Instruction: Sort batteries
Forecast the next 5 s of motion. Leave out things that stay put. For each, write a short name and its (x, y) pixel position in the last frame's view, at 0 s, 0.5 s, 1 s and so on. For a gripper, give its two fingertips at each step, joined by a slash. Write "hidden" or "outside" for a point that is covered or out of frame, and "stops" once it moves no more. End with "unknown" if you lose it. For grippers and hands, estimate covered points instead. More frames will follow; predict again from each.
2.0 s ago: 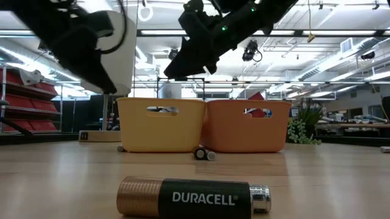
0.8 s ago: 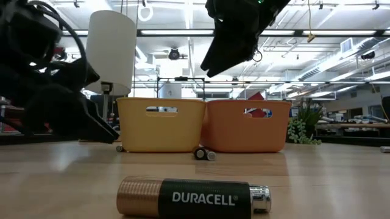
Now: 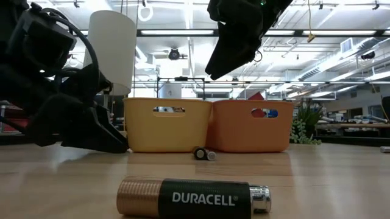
black and copper battery: hidden hidden (107, 126) (140, 47) hidden hidden hidden hidden hidden hidden hidden
silver battery: (389, 150) (389, 150) (389, 150) (389, 150) (389, 150) (389, 150) (389, 150) (365, 122) (334, 87) (298, 59) (251, 58)
robot's left gripper: (124, 156)/(118, 161) (125, 150)/(119, 153) (116, 127)/(101, 121) (153, 51)/(142, 36) (210, 37)/(215, 31) (238, 74)/(244, 68) (240, 91)/(247, 86) (227, 65)/(233, 58) (179, 61)/(184, 54) (167, 57)/(172, 51) (165, 71)/(170, 69)
robot's right gripper: (208, 72)/(213, 77) (216, 62)/(219, 67) (270, 65)/(269, 68) (339, 97)/(336, 100) (376, 119)/(371, 120) (379, 120)/(373, 120) outside/(384, 126) outside outside (312, 53)/(311, 54) (250, 75)/(251, 76)

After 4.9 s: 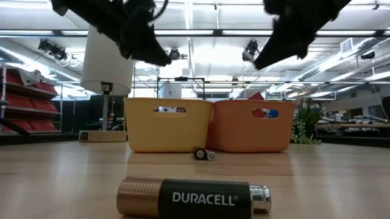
robot's left gripper: (166, 65)/(171, 63) (163, 79)/(168, 79) (167, 75)/(172, 73) (189, 75)/(194, 71) (189, 82)/(194, 79) (187, 81)/(190, 79) (187, 81)/(189, 79) (190, 71)/(196, 69) (167, 61)/(174, 63) (164, 60)/(166, 59) (174, 68)/(174, 68)
robot's right gripper: (256, 67)/(257, 67) (243, 76)/(246, 79) (298, 71)/(297, 75) outside outside outside outside (342, 106)/(341, 106) (208, 32)/(208, 33) (184, 77)/(186, 82) (211, 64)/(213, 76)

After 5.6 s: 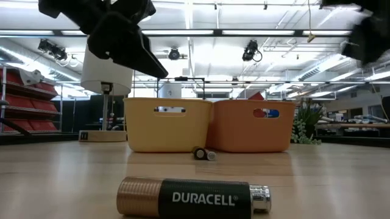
silver and black battery: hidden hidden hidden hidden hidden hidden hidden hidden hidden (320, 148) (343, 146)
robot's left gripper: (167, 75)/(165, 76) (166, 78)/(162, 77) (160, 83)/(154, 82) (158, 80)/(149, 82) (171, 63)/(169, 63) (181, 54)/(183, 52) (180, 56)/(183, 55) (176, 64)/(176, 66) (178, 63)/(175, 63) (171, 72)/(164, 75) (173, 69)/(167, 71)
robot's right gripper: outside/(368, 65) outside outside outside outside outside outside outside outside (273, 76)/(274, 76) (284, 81)/(284, 81)

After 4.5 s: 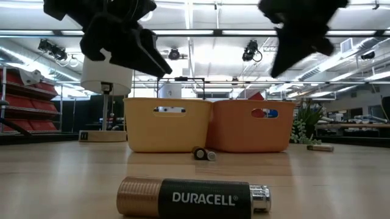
silver and black battery: (320, 148) (343, 146) (357, 145) (364, 144) (361, 144) (350, 143) (319, 142) stops
robot's left gripper: (171, 72)/(164, 75) (173, 69)/(167, 71) (189, 50)/(185, 50) (193, 49)/(190, 51) (186, 65)/(181, 68) (185, 68)/(180, 72) (184, 69)/(179, 73) (183, 72)/(178, 76) (193, 54)/(191, 57) (202, 55)/(203, 55) (203, 58)/(206, 60)
robot's right gripper: (273, 76)/(274, 76) (284, 81)/(284, 81) (332, 130)/(337, 128) (335, 132)/(341, 130) (368, 142)/(375, 140) (359, 144)/(366, 142) (342, 142)/(349, 140) (293, 136)/(298, 136) (308, 113)/(318, 112) (312, 137)/(322, 137) (311, 141)/(319, 141)

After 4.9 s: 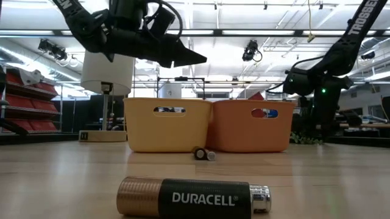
silver and black battery: (318, 142) (318, 142) (315, 141) (315, 141) (316, 141) (317, 141) (322, 141) (328, 142) (334, 142) stops
robot's left gripper: (203, 58)/(206, 59) (197, 63)/(202, 64) (197, 63)/(202, 64) (197, 65)/(202, 66) (197, 65)/(202, 66) (197, 66)/(202, 67) (194, 73)/(199, 76) (194, 72)/(199, 74) (194, 73)/(199, 76) (192, 76)/(197, 79) (194, 67)/(199, 71)
robot's right gripper: (313, 143)/(321, 142) (312, 142)/(319, 141) (303, 135)/(308, 134) (295, 139)/(300, 139) (283, 112)/(288, 112) (312, 107)/(316, 107) (309, 96)/(312, 96) (327, 111)/(327, 111) (319, 120)/(319, 120) (327, 124)/(327, 124) (332, 134)/(333, 134)

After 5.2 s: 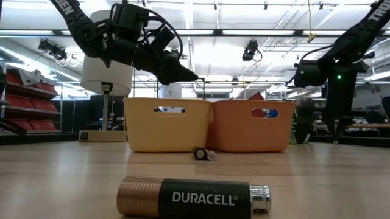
silver and black battery: (336, 142) (336, 142) (336, 142) (333, 143) (320, 140) (288, 121) (254, 90) (249, 82) (245, 86) hidden hidden
green potted plant: (299, 123) (298, 123) (298, 123) (298, 123) (302, 124) (307, 124) stops
robot's left gripper: (193, 73)/(197, 77) (192, 76)/(196, 80) (192, 79)/(196, 82) (191, 80)/(195, 83) (192, 75)/(197, 77) (192, 72)/(198, 71) (192, 78)/(198, 74) (188, 64)/(191, 55) (170, 75)/(178, 64) (121, 88)/(133, 71) outside
robot's right gripper: (334, 138)/(335, 138) (330, 139)/(337, 140) (332, 141)/(341, 143) (340, 147)/(342, 147) (317, 140)/(318, 141) (282, 122)/(283, 123) (255, 91)/(255, 92) (249, 81)/(250, 83) (244, 78)/(245, 84) (261, 28)/(256, 40) (270, 37)/(264, 47)

